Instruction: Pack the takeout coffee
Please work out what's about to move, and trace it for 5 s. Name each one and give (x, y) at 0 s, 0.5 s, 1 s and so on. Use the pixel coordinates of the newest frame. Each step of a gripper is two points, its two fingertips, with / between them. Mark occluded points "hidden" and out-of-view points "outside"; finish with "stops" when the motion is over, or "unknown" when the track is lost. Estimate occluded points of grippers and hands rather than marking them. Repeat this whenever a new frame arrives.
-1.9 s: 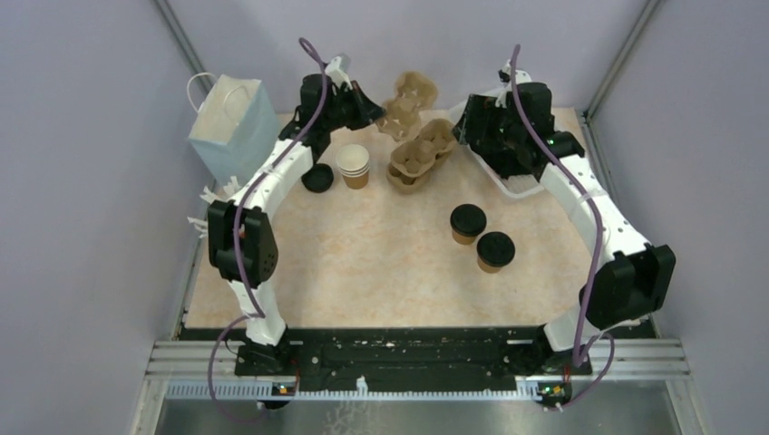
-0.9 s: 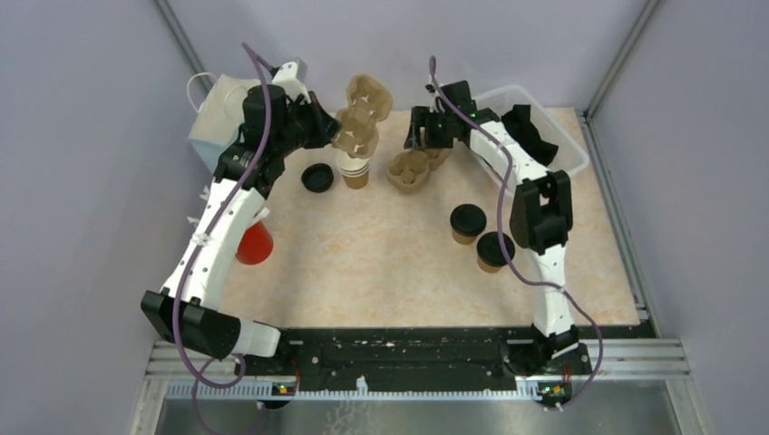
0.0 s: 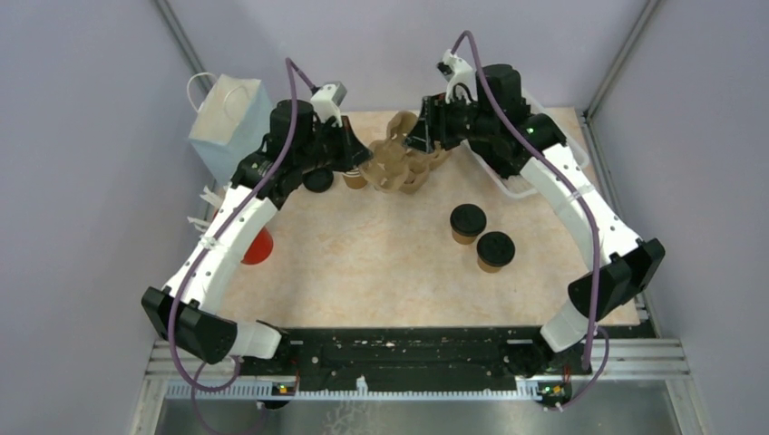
brown pulp cup carrier: (394, 154) (398, 165) (411, 179) (415, 182) (416, 183) (419, 181) (439, 144) (445, 162) (441, 166) (435, 171) (435, 173)
robot's left gripper: (370, 153)/(370, 153) (373, 163)/(373, 163) (383, 175)/(383, 175) (386, 176)/(386, 176) (387, 176)/(387, 176) (386, 177)/(386, 177) (284, 109)/(323, 102) (206, 91)/(244, 80) (210, 93)/(243, 84) (222, 104)/(254, 98) (237, 81)/(237, 81)
robot's right gripper: (402, 143)/(419, 136) (415, 146)/(434, 140) (440, 162)/(446, 163) (452, 153)/(454, 157) (453, 155)/(453, 157) (452, 158)/(452, 158) (483, 125)/(483, 125) (486, 144)/(487, 145) (481, 145)/(481, 145) (476, 153)/(477, 153) (476, 155)/(477, 155)

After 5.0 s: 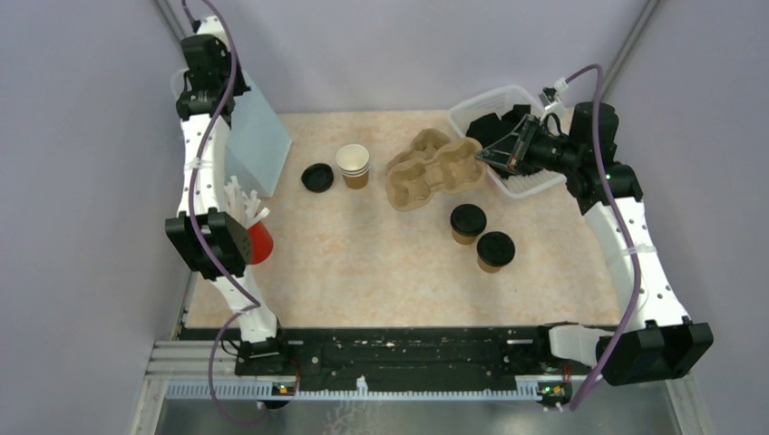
brown pulp cup carrier: (435, 173) (440, 172) (486, 129) (501, 144) (498, 156) (493, 153) (486, 147) (474, 151) (453, 169) (431, 187) (410, 194)
light blue paper bag: (248, 132) (277, 56) (289, 86) (324, 169) (371, 206) (370, 221) (377, 227) (387, 234) (389, 235) (391, 236) (386, 241)
robot's left gripper: (236, 77)/(236, 77) outside outside (309, 88)/(309, 88) (358, 151)/(358, 151) (378, 182)/(378, 182) (383, 204)/(391, 215) (337, 224)/(363, 221) (332, 250)/(353, 239) (343, 238)/(353, 234) (343, 230)/(349, 228)
robot's right gripper: (476, 155)/(477, 155) (482, 154)/(483, 154) (536, 119)/(536, 119) (550, 136)/(551, 136) (549, 147)/(549, 147) (541, 143)/(542, 143) (537, 140)/(538, 140) (516, 136)/(516, 136) (495, 147)/(496, 147) (476, 161)/(476, 161) (446, 164)/(446, 164)

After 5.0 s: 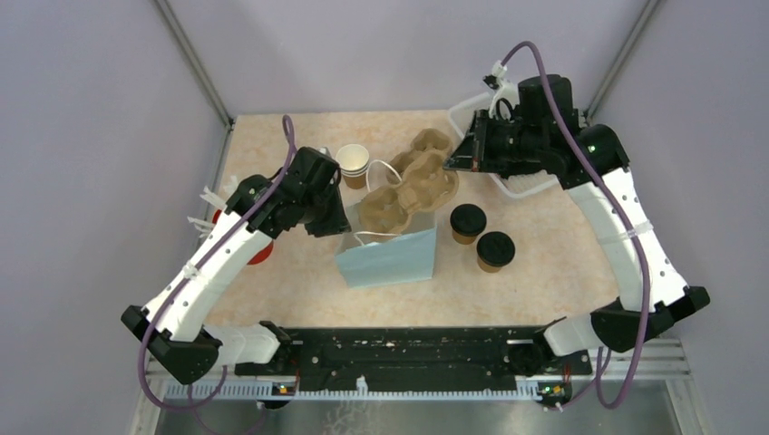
brown pulp cup carrier: (408, 195) (420, 189) (400, 208) (399, 210) (389, 214) (373, 213) (370, 213) (370, 215) (375, 225) (383, 236) (381, 234)
robot's right gripper: (445, 165)/(445, 165) (454, 158)/(454, 158) (427, 178)/(428, 178) (439, 180)/(439, 180) (423, 189)/(423, 189) (398, 188)/(398, 188) (394, 184)/(394, 184) (396, 189)/(396, 189) (390, 194)/(390, 194) (409, 171)/(434, 168) (420, 198)/(453, 191)

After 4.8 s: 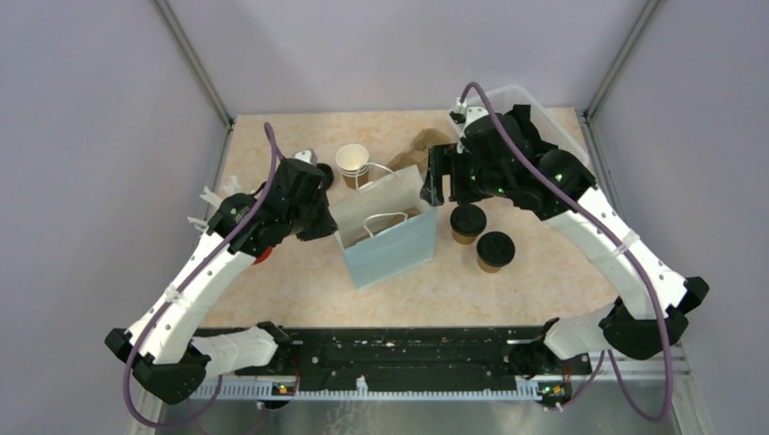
brown pulp cup carrier: (383, 236) (377, 232) (371, 235) (365, 250) (360, 253) (371, 251) hidden hidden (373, 251) stops
light blue paper bag: (384, 228) (378, 223) (373, 225) (366, 241) (359, 245) (368, 241) (381, 236) (379, 241) (374, 241) (366, 239) (364, 239)
robot's left gripper: (335, 226)/(335, 226) (332, 226)/(332, 226) (322, 226)/(322, 226) (308, 228)/(336, 224) (297, 211)/(328, 210) (300, 211)/(333, 209) (309, 224)/(336, 218) (318, 239)/(331, 236) (317, 222)/(317, 222) (310, 221)/(310, 221) (308, 220)/(308, 220)
robot's right gripper: (423, 193)/(455, 188) (418, 187)/(422, 186) (423, 204)/(424, 204) (400, 197)/(401, 197) (393, 195)/(393, 195) (402, 183)/(402, 183) (420, 192)/(421, 192) (424, 198)/(425, 198) (457, 183)/(496, 184) (452, 225)/(488, 215) (452, 226)/(486, 215)

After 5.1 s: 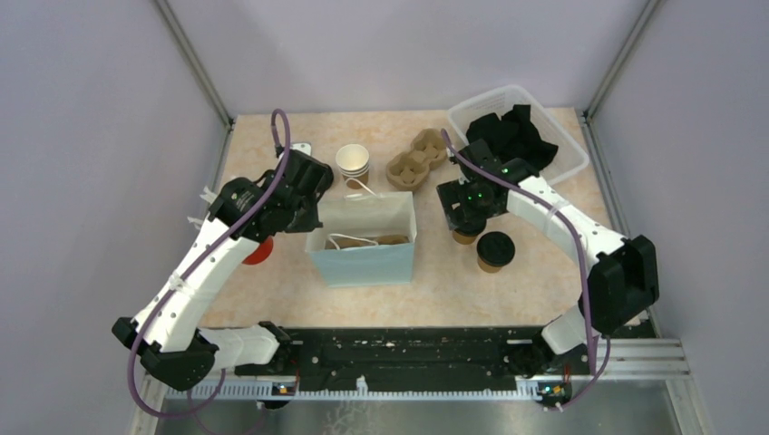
brown pulp cup carrier: (370, 250) (370, 250) (370, 250) (370, 250) hidden hidden hidden hidden (351, 219) (351, 221) hidden
light blue paper bag: (364, 239) (364, 239) (364, 239) (364, 239) (363, 239) (362, 239) (362, 239) (362, 232) (358, 220) stops
brown coffee cup with black lid: (467, 224) (467, 224) (467, 224) (467, 224) (464, 209) (460, 194) (436, 184) (392, 207) (377, 220) (367, 226) hidden
robot's left gripper: (308, 220)/(308, 220) (310, 221)/(310, 221) (310, 221)/(310, 221) (310, 221)/(310, 221) (310, 221)/(312, 221) (306, 224)/(314, 224) (310, 222)/(310, 222) (319, 202)/(319, 202) (327, 189)/(327, 189) (328, 190)/(328, 190) (333, 193)/(333, 193)
robot's right gripper: (453, 226)/(487, 215) (458, 222)/(490, 213) (459, 222)/(485, 214) (457, 223)/(486, 213) (458, 220)/(484, 212) (462, 217)/(488, 207) (443, 186)/(466, 168) (395, 219)/(411, 193) (383, 232)/(398, 200) (365, 239)/(380, 207) (354, 237)/(369, 208)

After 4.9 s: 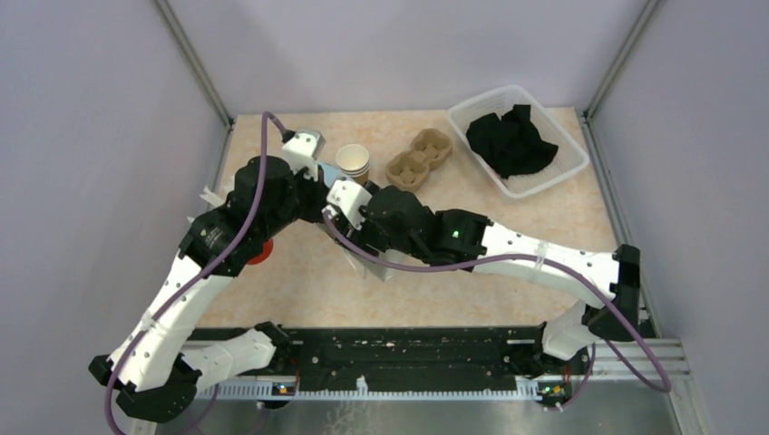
brown pulp cup carrier: hidden (394, 245) (396, 261) hidden hidden (365, 233) hidden (364, 228) (363, 227) (359, 225) (354, 222)
light blue paper bag: (357, 224) (385, 238) (390, 252) (385, 237) (379, 239) (365, 243) (362, 239) (362, 238) (364, 235) (362, 230) (359, 226)
robot's left gripper: (332, 192)/(332, 192) (352, 197)/(352, 197) (350, 225)/(350, 225) (337, 212)/(337, 212) (326, 230)/(326, 230) (314, 237)/(314, 237) (309, 239)/(309, 239) (311, 239)/(311, 239) (316, 239)/(316, 239) stops
robot's right gripper: (353, 237)/(369, 207) (364, 238)/(379, 209) (377, 252)/(392, 222) (379, 255)/(391, 225) (380, 254)/(392, 224) (379, 260)/(387, 231) (384, 248)/(389, 218) (378, 249)/(381, 219) (384, 238)/(386, 209) (385, 228)/(389, 199) (377, 230)/(378, 201)

